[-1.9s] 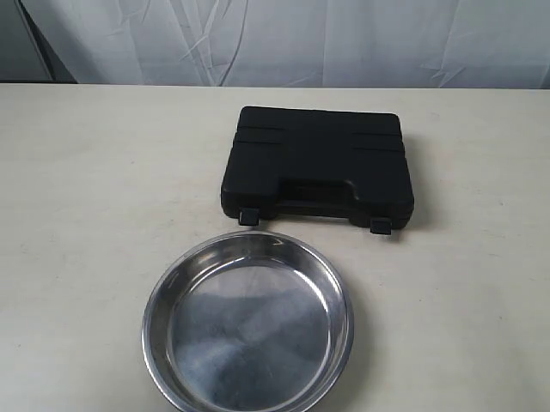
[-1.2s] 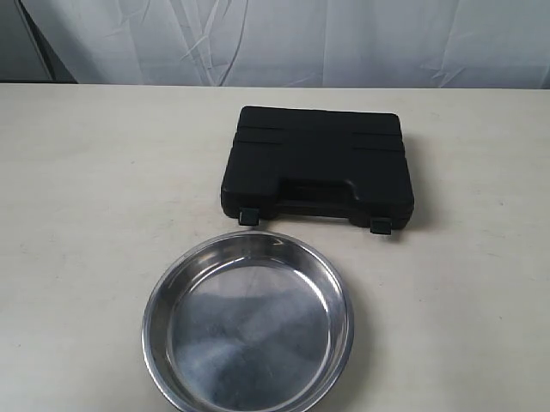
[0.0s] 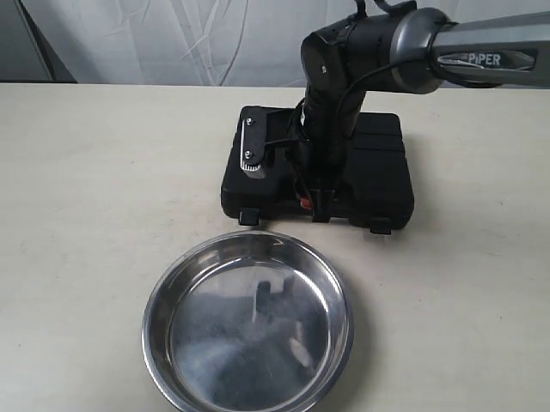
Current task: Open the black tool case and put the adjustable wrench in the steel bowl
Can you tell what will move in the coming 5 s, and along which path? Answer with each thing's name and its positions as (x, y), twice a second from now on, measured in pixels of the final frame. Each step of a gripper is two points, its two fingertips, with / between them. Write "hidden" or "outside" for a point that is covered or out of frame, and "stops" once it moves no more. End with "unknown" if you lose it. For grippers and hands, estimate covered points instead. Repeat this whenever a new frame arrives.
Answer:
black tool case: (317, 167) (317, 167) (318, 167) (319, 167) (320, 167) (318, 167) (318, 170) (319, 175) (320, 180) (325, 178) (327, 184)
robot's right gripper: (310, 208)/(308, 177) (311, 221)/(309, 191) (308, 226)/(307, 196) (309, 219)/(309, 208) (311, 213)/(310, 202) (307, 213)/(307, 202) (306, 212)/(306, 200) (299, 231)/(300, 220) (303, 224)/(304, 213) (307, 205)/(309, 192) (309, 220)/(312, 210)

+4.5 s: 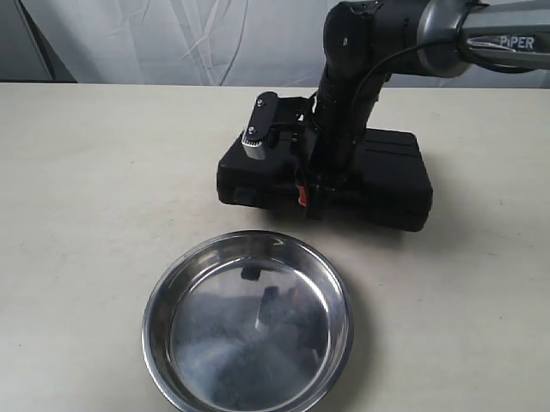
black tool case: (325, 178) (327, 184) (329, 189) (329, 190) (329, 188) (328, 184) (325, 179) (330, 168) (336, 161) (336, 146) (341, 137)
black-handled adjustable wrench: hidden hidden hidden hidden hidden hidden hidden hidden (333, 185) (331, 181) (335, 174)
robot's right gripper: (307, 205)/(309, 192) (309, 220)/(312, 210) (303, 237)/(306, 228) (303, 237)/(306, 227) (305, 234)/(308, 225) (303, 212)/(306, 202) (307, 166)/(310, 154) (310, 123)/(313, 110) (326, 85)/(329, 74) (335, 52)/(337, 39) (340, 41)/(343, 27)

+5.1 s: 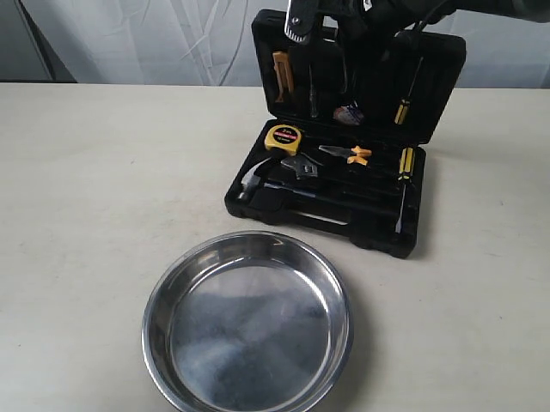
black tool case: (343, 136) (351, 133) (351, 130) (351, 122) (347, 142) (344, 155) stops
robot's right gripper: (343, 39)/(346, 26) (353, 35)/(356, 21) (353, 26)/outside (370, 31)/(376, 2) outside (378, 59)/(379, 58) (355, 148)/(355, 148) (275, 104)/(276, 104) outside (417, 108)/(417, 108) (361, 149)/(361, 149)

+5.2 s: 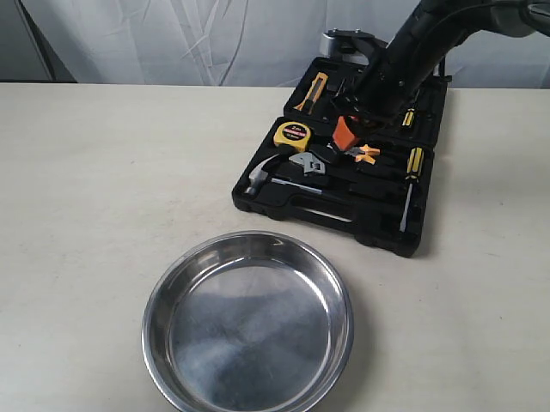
black-handled adjustable wrench: (343, 168) (343, 168) (343, 168) (343, 168) (338, 149) (330, 146) (314, 174) (294, 222) (274, 271) (253, 301) (253, 327)
robot's right gripper: (336, 147)/(336, 147) (335, 161)/(347, 141) (336, 189)/(346, 168) (338, 186)/(343, 174) (332, 162)/(338, 149) (314, 148)/(322, 137) (304, 119)/(313, 107) (261, 189)/(269, 177) (261, 300)/(268, 285) (236, 310)/(244, 295) (236, 321)/(247, 301)

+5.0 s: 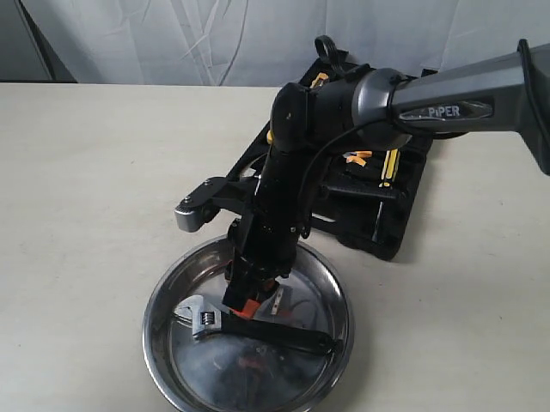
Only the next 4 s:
robot's right gripper: (236, 321)/(247, 301) (232, 246)/(232, 245) (391, 131)/(391, 131) (421, 225)/(422, 225) outside outside outside stops

